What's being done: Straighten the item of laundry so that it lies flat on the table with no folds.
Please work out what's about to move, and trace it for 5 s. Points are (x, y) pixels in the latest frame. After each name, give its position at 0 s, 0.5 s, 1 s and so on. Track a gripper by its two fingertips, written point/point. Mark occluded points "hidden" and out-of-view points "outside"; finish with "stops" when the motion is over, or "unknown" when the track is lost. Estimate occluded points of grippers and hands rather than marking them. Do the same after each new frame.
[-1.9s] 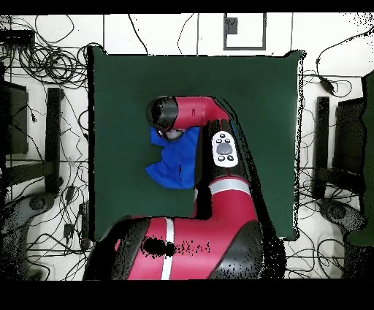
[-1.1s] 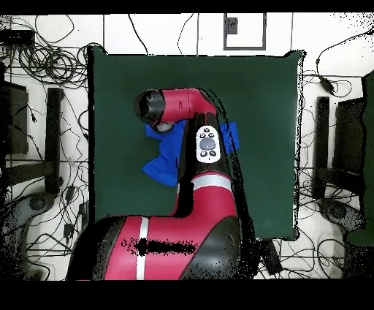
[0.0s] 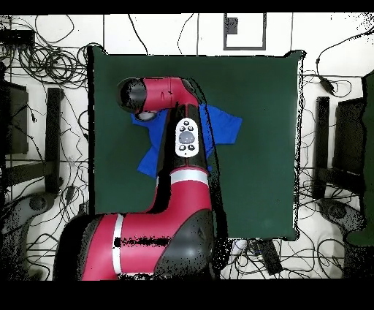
blue T-shirt: (182, 139) (182, 138) (181, 136) (179, 131) (178, 128) stops
gripper: (148, 109)/(159, 106) (147, 106)/(158, 104) (146, 104)/(157, 102) (143, 99)/(154, 97) (140, 95)/(151, 93) (139, 92)/(150, 91) (137, 82)/(149, 81) (148, 84)/(161, 84) (160, 95)/(172, 95) (164, 111)/(176, 111) (164, 124)/(177, 123)

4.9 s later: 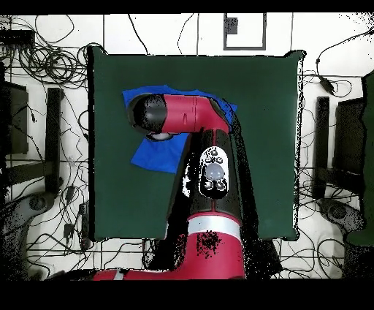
gripper: (164, 121)/(176, 121) (168, 126)/(180, 126) (177, 128)/(189, 127) (175, 131)/(187, 130) (175, 130)/(187, 130) (175, 129)/(187, 128) (175, 127)/(186, 126) (175, 131)/(186, 130) (175, 142)/(186, 140) (174, 149)/(184, 148) (178, 154)/(189, 152)

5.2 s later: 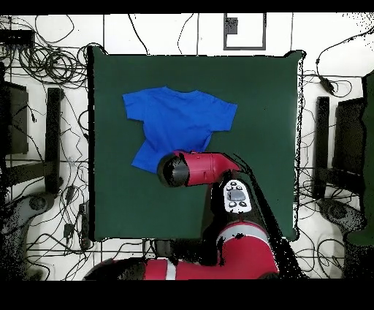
gripper: (183, 156)/(193, 155) (189, 160)/(199, 158) (187, 160)/(198, 158) (181, 159)/(193, 157) (173, 158)/(184, 156) (160, 159)/(171, 156) (159, 160)/(170, 157) (158, 160)/(168, 158) (157, 159)/(167, 156) stops

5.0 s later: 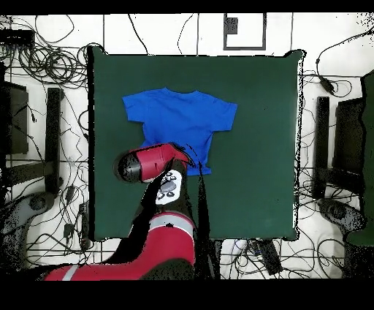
blue T-shirt: (176, 129) (176, 129) (176, 129) (176, 129) (176, 129) (173, 130) (170, 131) stops
gripper: (156, 159)/(166, 156) (156, 159)/(166, 156) (156, 159)/(166, 156) (155, 158)/(165, 156) (154, 158)/(163, 156) (148, 157)/(157, 155) (138, 156)/(147, 154) (138, 156)/(147, 154) (139, 156)/(149, 154) (139, 154)/(149, 152) (142, 145)/(154, 144)

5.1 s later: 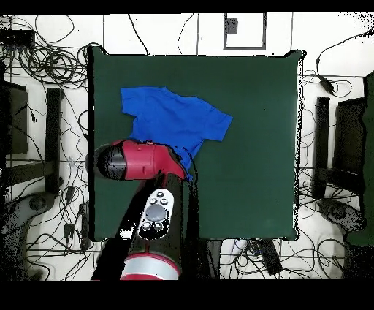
gripper: (143, 144)/(155, 144) (161, 147)/(173, 147) (168, 159)/(180, 158) (166, 162)/(177, 161) (168, 161)/(179, 160) (180, 161)/(191, 160) (184, 165)/(194, 164) stops

